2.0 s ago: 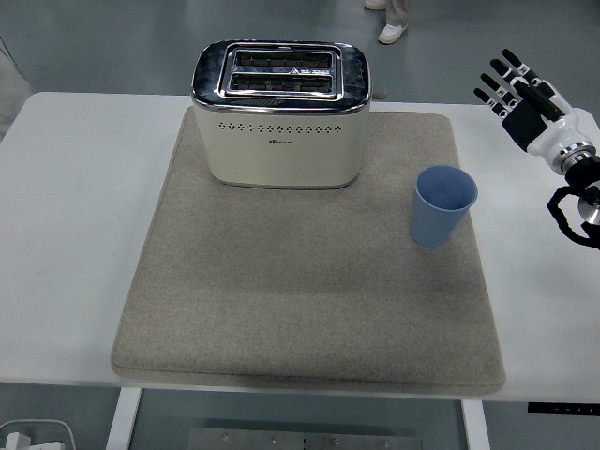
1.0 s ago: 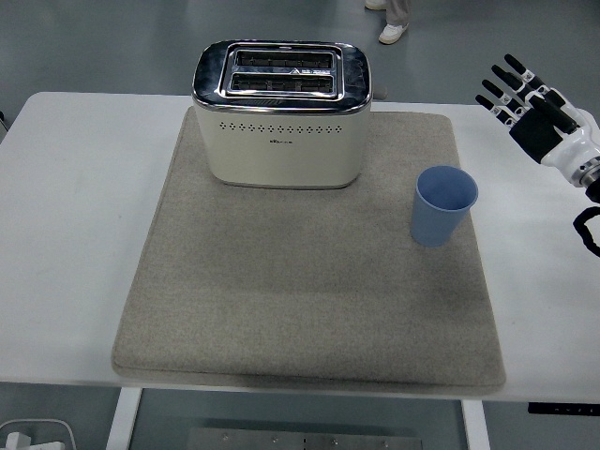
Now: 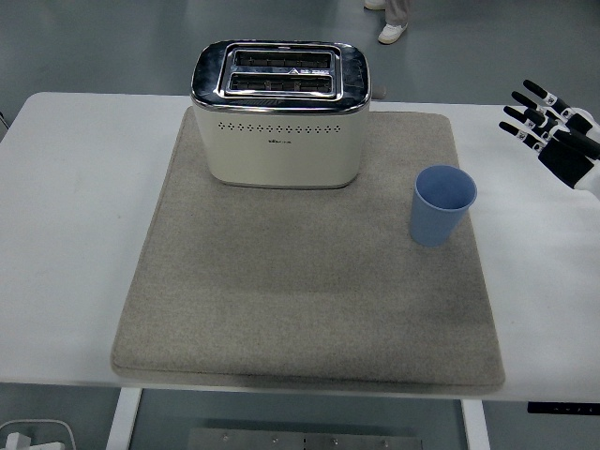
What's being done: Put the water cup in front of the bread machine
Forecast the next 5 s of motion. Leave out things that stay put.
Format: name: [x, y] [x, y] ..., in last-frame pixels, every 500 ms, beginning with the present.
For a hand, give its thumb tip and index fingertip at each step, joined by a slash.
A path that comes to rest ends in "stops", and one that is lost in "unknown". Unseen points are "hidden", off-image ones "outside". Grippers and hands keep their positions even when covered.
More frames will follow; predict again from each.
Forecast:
blue plastic cup: [442, 204] [442, 204] [442, 204] [442, 204] [442, 204] [439, 206] [431, 210] [426, 212] [426, 213] [426, 214] [421, 218]
black and white robot hand: [527, 112]/[526, 83] [522, 138]/[521, 104] [512, 162]/[507, 122] [498, 186]/[489, 141] [479, 206]/[470, 158] [459, 216]/[449, 165] [441, 222]/[430, 169] [432, 222]/[421, 168] [432, 214]/[421, 159] [429, 219]/[417, 161] [420, 228]/[407, 169]

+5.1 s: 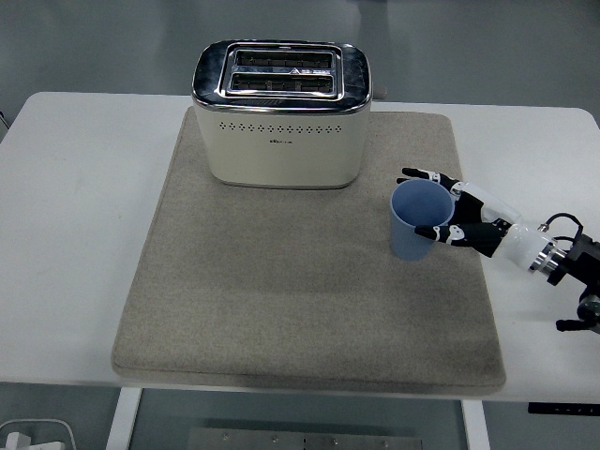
blue plastic cup: [420, 218] [415, 221] [408, 224] [403, 218] [373, 208] [329, 199] [289, 197] [287, 197] [291, 203] [288, 205] [283, 208]
black and white robot hand: [417, 230]/[404, 171] [410, 235]/[396, 175] [401, 238]/[387, 179] [395, 229]/[381, 174] [365, 220]/[349, 165] [320, 214]/[304, 157] [276, 212]/[266, 156] [272, 212]/[266, 157] [275, 219]/[270, 164] [272, 224]/[268, 163] [269, 225]/[263, 163]

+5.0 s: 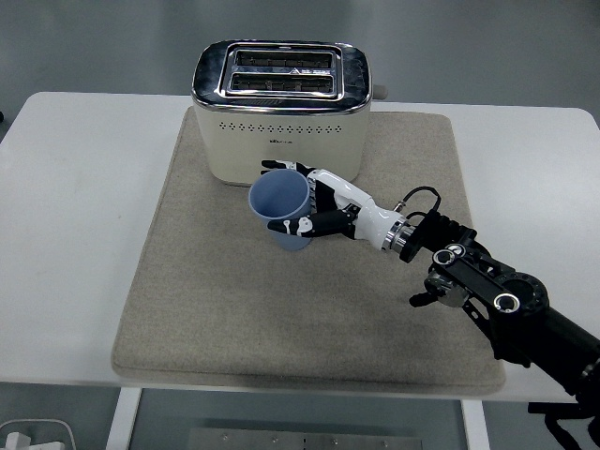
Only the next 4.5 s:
blue plastic cup: [283, 208] [281, 211] [282, 213] [294, 213] stops
black and white robot hand: [269, 225]/[263, 163] [270, 225]/[263, 163] [273, 227]/[264, 164] [293, 225]/[283, 164] [310, 227]/[296, 167] [337, 223]/[322, 165] [389, 216]/[374, 162] [437, 177]/[430, 127] [451, 143]/[438, 96] [452, 114]/[437, 72]

